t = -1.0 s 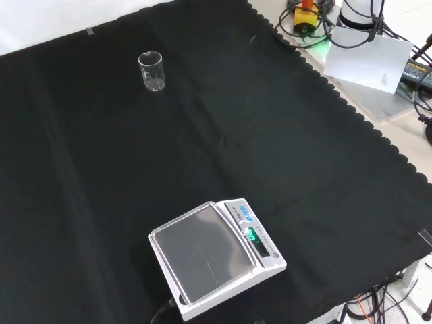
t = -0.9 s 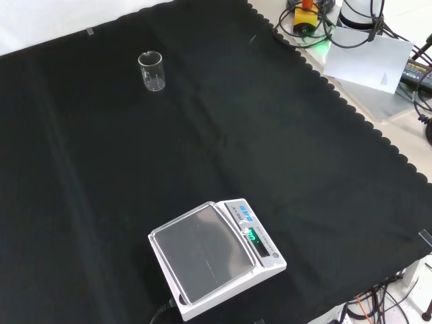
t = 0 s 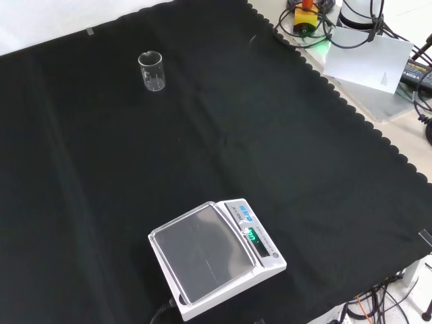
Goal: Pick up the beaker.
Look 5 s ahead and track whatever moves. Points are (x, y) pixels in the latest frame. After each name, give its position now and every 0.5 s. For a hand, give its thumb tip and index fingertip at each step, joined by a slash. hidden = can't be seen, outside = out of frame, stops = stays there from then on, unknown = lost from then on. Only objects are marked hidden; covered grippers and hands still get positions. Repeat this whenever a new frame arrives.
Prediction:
white five-fingered robot hand: outside outside (209, 15)/(154, 0) (199, 38)/(145, 18) (195, 54)/(141, 34) (182, 56)/(130, 34) (170, 70)/(121, 49) (165, 76)/(117, 58) (163, 79)/(117, 62) (162, 81)/(120, 67) (162, 81)/(134, 72)

